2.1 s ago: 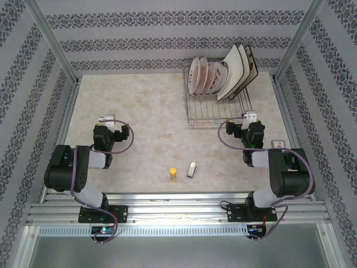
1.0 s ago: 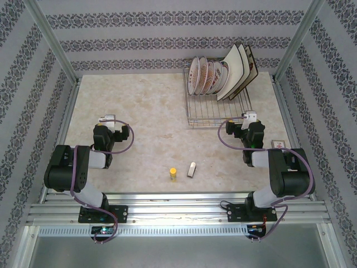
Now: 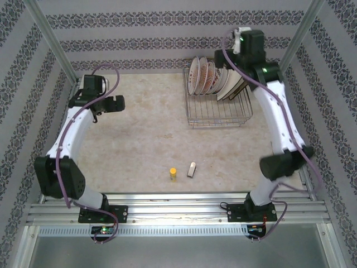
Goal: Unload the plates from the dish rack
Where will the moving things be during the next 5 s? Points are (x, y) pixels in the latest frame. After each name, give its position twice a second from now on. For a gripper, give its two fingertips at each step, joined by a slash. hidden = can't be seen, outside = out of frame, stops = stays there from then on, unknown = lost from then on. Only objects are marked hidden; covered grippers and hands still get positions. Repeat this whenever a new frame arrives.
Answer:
white plate with orange sunburst: (194, 75) (194, 75) (194, 75) (194, 75) (194, 75) (192, 72) (186, 62) (174, 81) (165, 96) (158, 96) (153, 97)
robot's left gripper: (99, 105)/(120, 104) (103, 115)/(123, 114) (103, 115)/(123, 115) (103, 115)/(123, 115) (103, 115)/(123, 115) (101, 114)/(122, 115) (101, 116)/(121, 116) (105, 115)/(125, 115) (129, 104)/(143, 101) (140, 100)/(144, 98) (141, 100)/(142, 100)
robot's right gripper: (221, 55)/(245, 54) (190, 70)/(209, 68) (187, 69)/(202, 69) (187, 69)/(198, 69) (199, 69)/(200, 69) (199, 67)/(201, 67) (200, 47)/(201, 47) (186, 77)/(187, 77) (179, 88)/(180, 89) (168, 88)/(168, 88) (164, 85)/(170, 89)

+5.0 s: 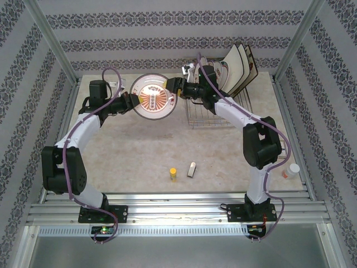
white plate with orange sunburst: (153, 97) (130, 91) (113, 94) (107, 96) (105, 95) stops
robot's left gripper: (141, 100)/(142, 100) (121, 100)/(121, 99) (103, 102)/(104, 101) (101, 105)/(101, 104) (101, 104)/(101, 103) (97, 106)/(99, 98) (92, 111)/(100, 96) (93, 106)/(109, 97) (106, 119)/(125, 117) (106, 120)/(125, 120) (105, 121)/(125, 121)
robot's right gripper: (164, 85)/(169, 89) (189, 77)/(206, 80) (205, 91)/(225, 89) (205, 92)/(226, 88) (201, 94)/(222, 90) (201, 93)/(222, 89) (201, 96)/(221, 91) (201, 87)/(222, 84) (195, 76)/(213, 74) (198, 75)/(213, 73) (201, 74)/(206, 73)

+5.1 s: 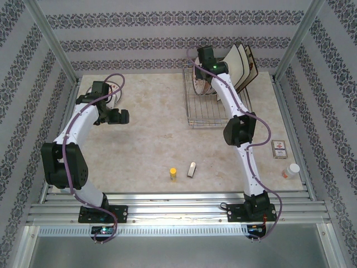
white plate with orange sunburst: (201, 75) (200, 72) (198, 63) (188, 79) (176, 93) (166, 96) (157, 97) (156, 95) (134, 91) (110, 89) (102, 90)
robot's left gripper: (105, 121)/(125, 121) (105, 121)/(124, 121) (104, 121)/(124, 121) (105, 116)/(125, 116) (110, 114)/(129, 114) (132, 98)/(144, 94) (140, 99)/(144, 97) (142, 97)/(142, 97) (121, 95)/(121, 94) (98, 96)/(98, 95) (93, 101)/(93, 101)
robot's right gripper: (203, 72)/(205, 72) (205, 71)/(206, 71) (208, 54)/(210, 53) (203, 78)/(204, 78) (190, 93)/(191, 94) (179, 97)/(180, 97) (171, 97)/(172, 97) (170, 93)/(172, 95) (186, 89)/(202, 93) (205, 100)/(225, 98) (207, 102)/(227, 99)

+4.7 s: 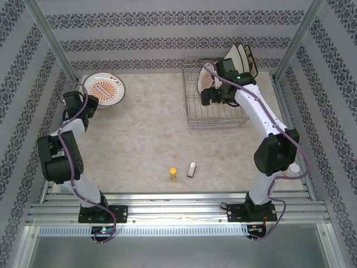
robot's left gripper: (95, 99)/(95, 99) (92, 98)/(93, 98) (92, 98)/(92, 97) (93, 101)/(93, 100) (90, 100)/(91, 99) (89, 109)/(96, 102) (88, 110)/(104, 102) (103, 112)/(122, 110) (105, 117)/(124, 115) (105, 114)/(125, 112) (103, 113)/(123, 112)
robot's right gripper: (207, 101)/(227, 98) (207, 102)/(227, 99) (206, 102)/(225, 100) (205, 102)/(224, 99) (204, 102)/(223, 99) (203, 103)/(222, 101) (203, 103)/(222, 100) (200, 79)/(219, 76) (199, 76)/(216, 74) (200, 76)/(214, 74) (205, 73)/(209, 73)

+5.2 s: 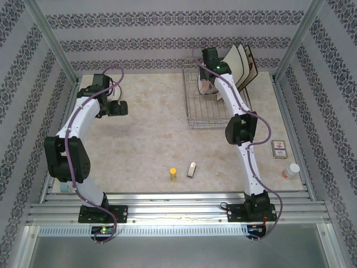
smaller plate with orange sunburst: (205, 78) (205, 76) (204, 74) (189, 90) (181, 93) (174, 95) (163, 93) (151, 91) (139, 88) (119, 91) (103, 93)
robot's left gripper: (103, 113)/(123, 112) (103, 113)/(123, 112) (103, 113)/(123, 112) (105, 110)/(125, 110) (108, 107)/(128, 107) (140, 100)/(150, 94) (150, 99)/(155, 94) (153, 97)/(153, 96) (128, 93)/(128, 93) (100, 93)/(100, 92) (95, 101)/(95, 101)
robot's right gripper: (209, 73)/(210, 73) (213, 69)/(214, 69) (217, 61)/(218, 61) (197, 92)/(197, 93) (189, 93)/(190, 93) (185, 94)/(186, 95) (178, 90)/(178, 90) (175, 89)/(179, 93) (193, 83)/(211, 86) (216, 96)/(236, 93) (217, 99)/(237, 95)

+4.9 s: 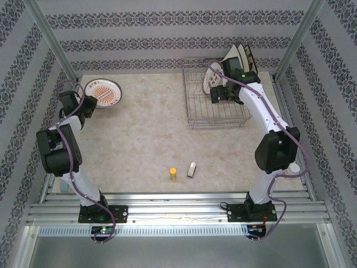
robot's left gripper: (95, 100)/(95, 99) (93, 96)/(93, 95) (93, 98)/(93, 97) (93, 103)/(95, 100) (91, 105)/(97, 100) (89, 110)/(102, 105) (107, 103)/(127, 103) (108, 108)/(128, 108) stops
robot's right gripper: (217, 98)/(237, 95) (215, 101)/(235, 97) (214, 98)/(234, 94) (213, 98)/(232, 93) (211, 96)/(231, 91) (211, 93)/(230, 88) (206, 82)/(224, 78) (206, 78)/(223, 75) (207, 74)/(221, 73) (208, 75)/(223, 75) (209, 75)/(218, 75)

